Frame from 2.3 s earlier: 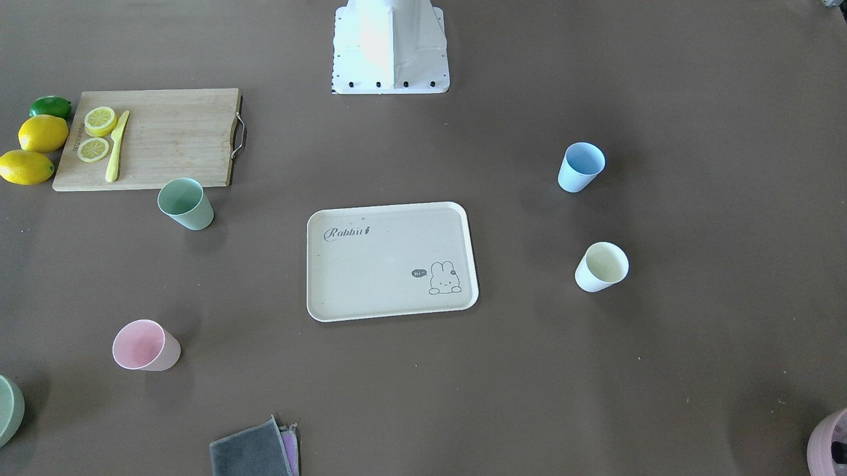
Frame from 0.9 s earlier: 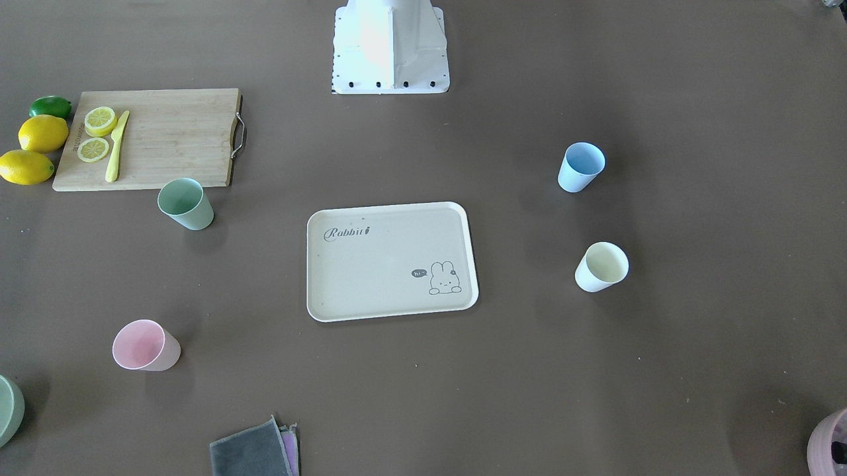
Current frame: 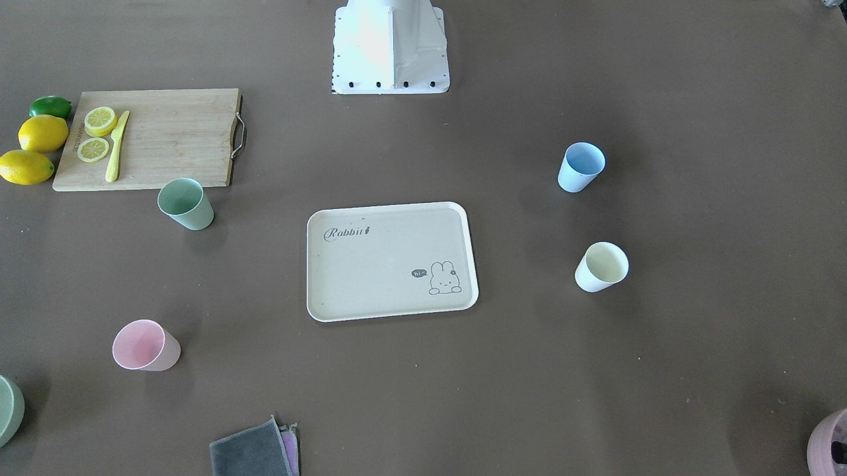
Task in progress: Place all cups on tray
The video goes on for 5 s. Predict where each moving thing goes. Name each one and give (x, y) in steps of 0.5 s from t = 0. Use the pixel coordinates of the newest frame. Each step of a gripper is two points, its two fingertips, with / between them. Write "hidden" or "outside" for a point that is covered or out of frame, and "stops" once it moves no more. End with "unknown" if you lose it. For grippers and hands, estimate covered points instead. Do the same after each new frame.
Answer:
blue cup: (581, 167) (581, 167) (581, 167) (581, 167) (581, 167) (581, 167) (581, 167) (581, 167) (577, 164) (565, 158) (517, 179)
robot's left gripper: outside outside/(810, 216) (795, 232)/(745, 220) (704, 192)/(661, 184) (645, 167)/(604, 160) (616, 161)/(576, 153) (610, 161)/(579, 156) (606, 166)/(580, 161) (592, 167)/(591, 167) (573, 162)/(572, 162) (494, 176)/(493, 176)
robot's right gripper: outside outside outside outside (3, 254)/outside (20, 263)/outside (21, 263)/outside (20, 263)/outside (20, 263)/outside (21, 261)/outside (69, 248)/(14, 254)

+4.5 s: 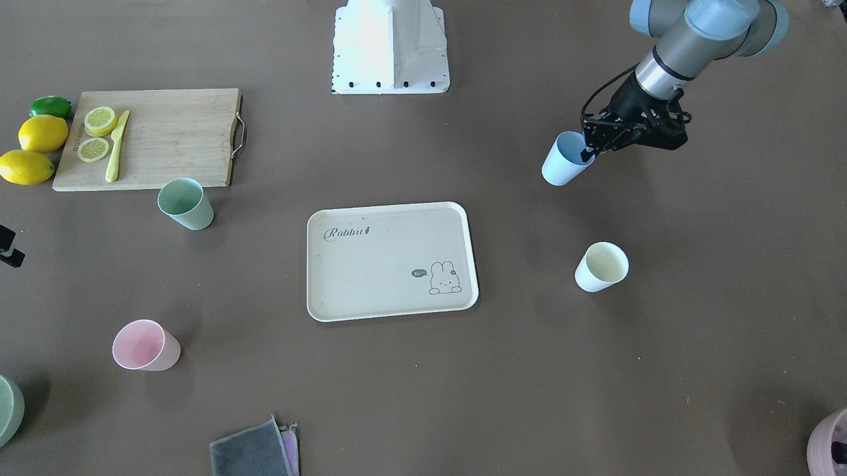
blue cup: (568, 157) (519, 178) (470, 199) (437, 217) (439, 223) (436, 222) stops
green cup: (185, 204) (185, 204) (185, 204) (185, 204) (185, 204) (185, 204) (185, 204) (185, 204) (199, 203) (218, 202) (262, 211)
robot's left gripper: (576, 161)/(575, 161) (498, 176)/(497, 176) (453, 194)/(451, 194) (453, 216)/(452, 216) (448, 214)/(446, 214) (456, 211)/(428, 212) (464, 212)/(424, 213) (468, 211)/(422, 212) (470, 213)/(423, 213) (480, 217)/(433, 217) (586, 251)/(534, 245)
robot's right gripper: (21, 261)/outside (65, 249)/(10, 255) (134, 230)/(82, 236) (168, 216)/(118, 222) (177, 213)/(128, 218) (178, 209)/(130, 212) (178, 192)/(130, 196) (189, 200)/(143, 203) (187, 203)/(171, 204) (196, 203)/(194, 203) (256, 215)/(255, 215)

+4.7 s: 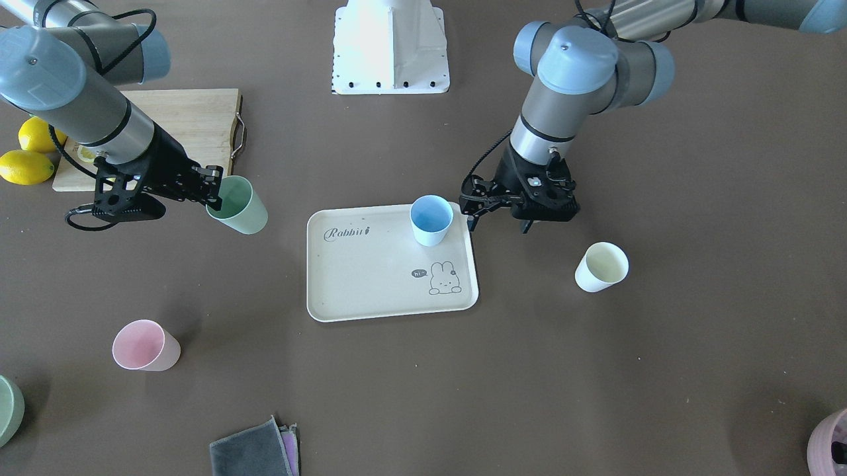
green cup: (237, 205) (286, 217) (334, 228) (342, 231) stops
cream cup: (602, 267) (602, 267) (602, 267) (602, 267) (602, 267) (602, 267) (595, 266) (570, 262) (515, 261) (447, 262) (442, 269)
robot's left gripper: (520, 230)/(471, 227) (654, 270)/(600, 261) (707, 276)/(653, 265) (703, 274)/(650, 264) (671, 278)/(622, 270) (657, 274)/(611, 267) (631, 265)/(595, 259) (588, 263)/(587, 262) (526, 259)/(524, 259) (465, 258)/(463, 258) (449, 261)/(448, 261)
robot's right gripper: (218, 206)/(217, 206) (292, 225)/(290, 225) (324, 230)/(322, 230) (325, 230)/(320, 230) (329, 226)/(289, 224) (290, 238)/(240, 234) (219, 261)/(166, 258) (139, 286)/(82, 283) (72, 315)/(13, 313) (81, 324)/(25, 324) (88, 327)/(31, 327)

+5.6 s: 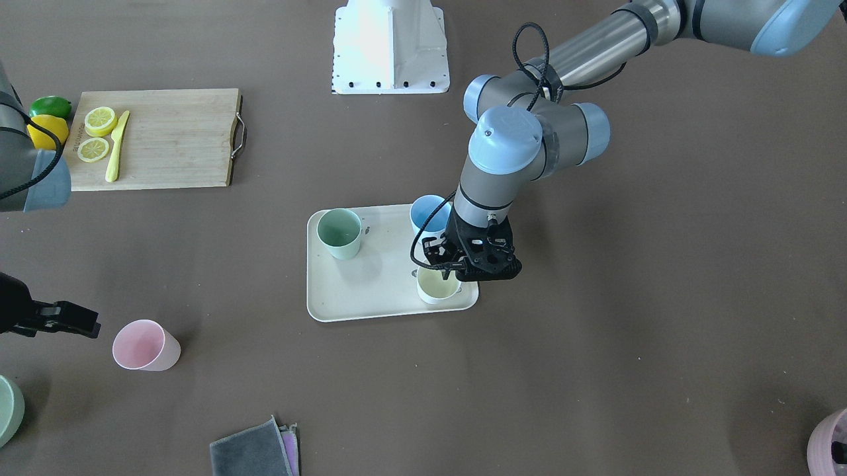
pink cup: (146, 345) (146, 345) (146, 345) (150, 342) (153, 340) (200, 336) (282, 315) (319, 301) (340, 290) (360, 280) (360, 280)
robot's left gripper: (461, 276)/(445, 276) (516, 281)/(464, 281) (567, 293)/(511, 291) (584, 298)/(528, 296) (587, 299)/(530, 296) (604, 297)/(547, 294) (679, 299)/(621, 289) (711, 301)/(651, 291) (721, 301)/(662, 291) (742, 303)/(685, 290) (804, 284)/(750, 272)
robot's right gripper: (97, 331)/(40, 330) (112, 330)/(56, 329) (128, 338)/(72, 339) (145, 335)/(94, 336) (137, 340)/(128, 340) (177, 338)/(175, 338) (276, 314)/(274, 314) (339, 282)/(338, 281) (345, 281)/(320, 279) (271, 288)/(216, 282) (91, 280)/(31, 283)

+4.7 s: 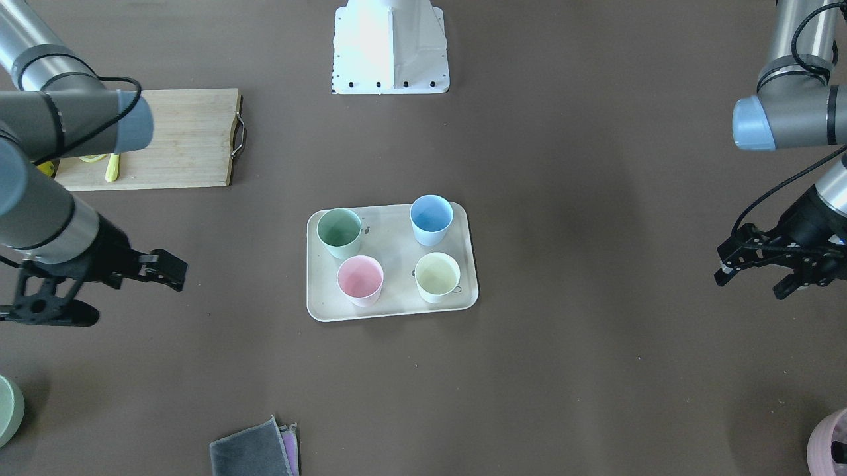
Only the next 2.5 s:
robot's left gripper: (776, 294)/(721, 281) (836, 272)/(783, 264) outside outside outside outside
robot's right gripper: (176, 285)/(120, 283) (23, 271)/outside outside outside outside outside

